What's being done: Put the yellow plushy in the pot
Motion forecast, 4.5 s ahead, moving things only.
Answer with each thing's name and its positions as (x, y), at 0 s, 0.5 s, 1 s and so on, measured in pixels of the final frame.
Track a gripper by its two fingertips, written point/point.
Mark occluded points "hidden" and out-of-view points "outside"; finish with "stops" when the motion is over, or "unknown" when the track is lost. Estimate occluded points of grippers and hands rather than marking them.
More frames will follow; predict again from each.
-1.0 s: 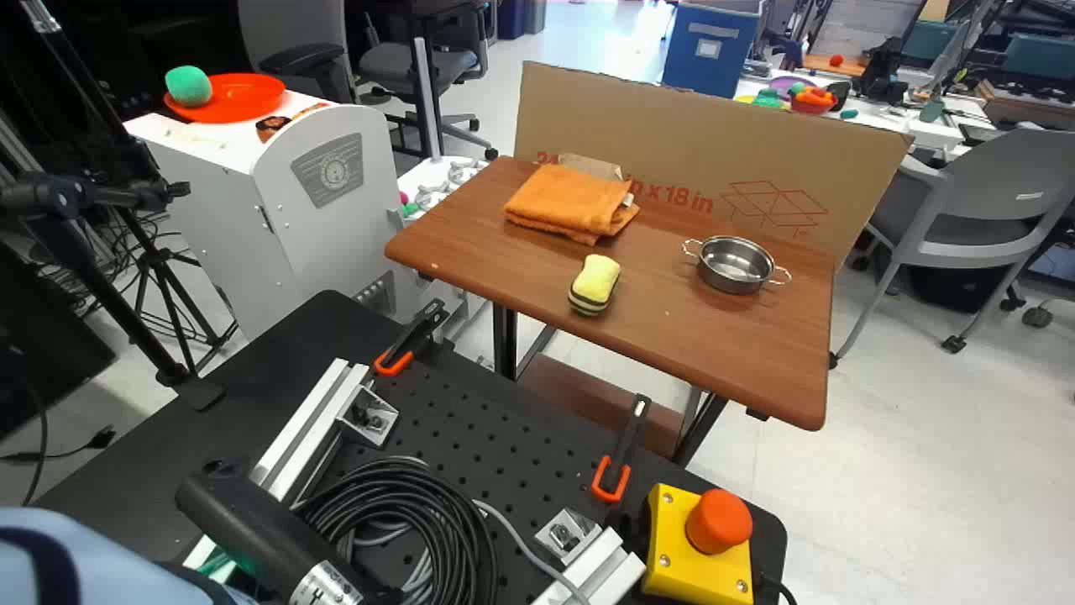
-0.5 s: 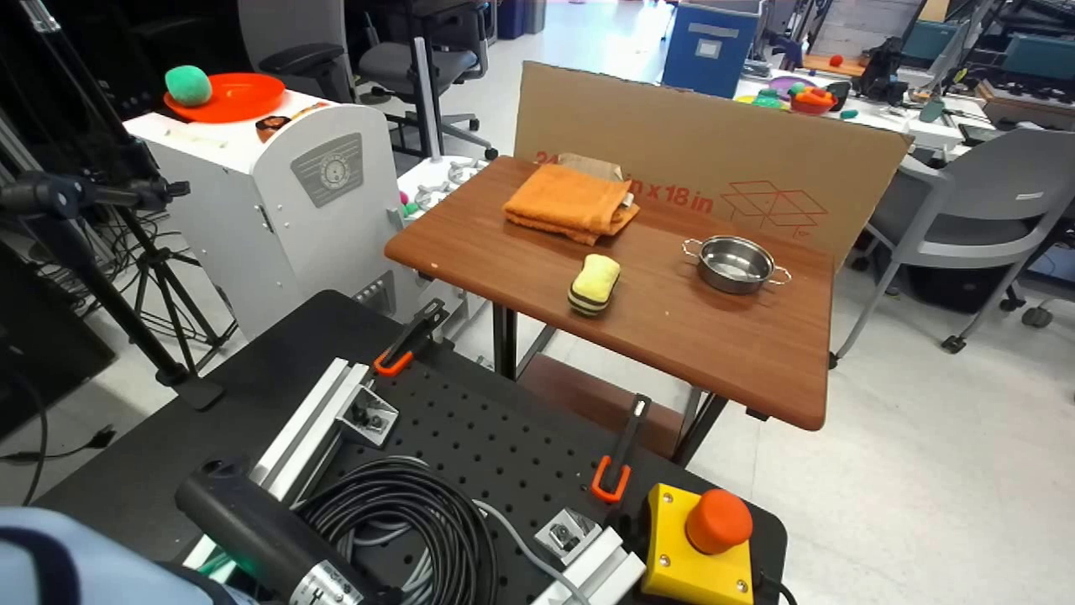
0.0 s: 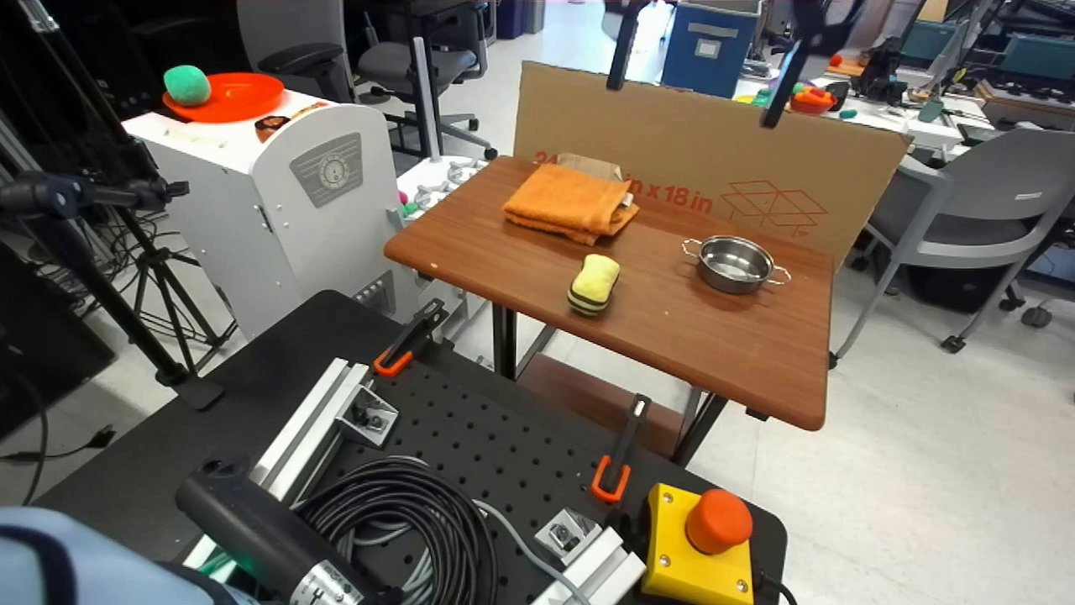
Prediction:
yellow striped plushy: (595, 284) (595, 284) (595, 284) (600, 285) (614, 279) (701, 225) (744, 218) (750, 244) (749, 252) (737, 253)
gripper: (763, 127)/(624, 95) (642, 209)/(552, 183) (631, 266)/(561, 243) (631, 305)/(574, 287) (620, 311)/(598, 305) (707, 250)/(692, 248) (779, 239)/(763, 237) (766, 280)/(752, 278) (767, 261)/(729, 259) (800, 227)/(719, 225)

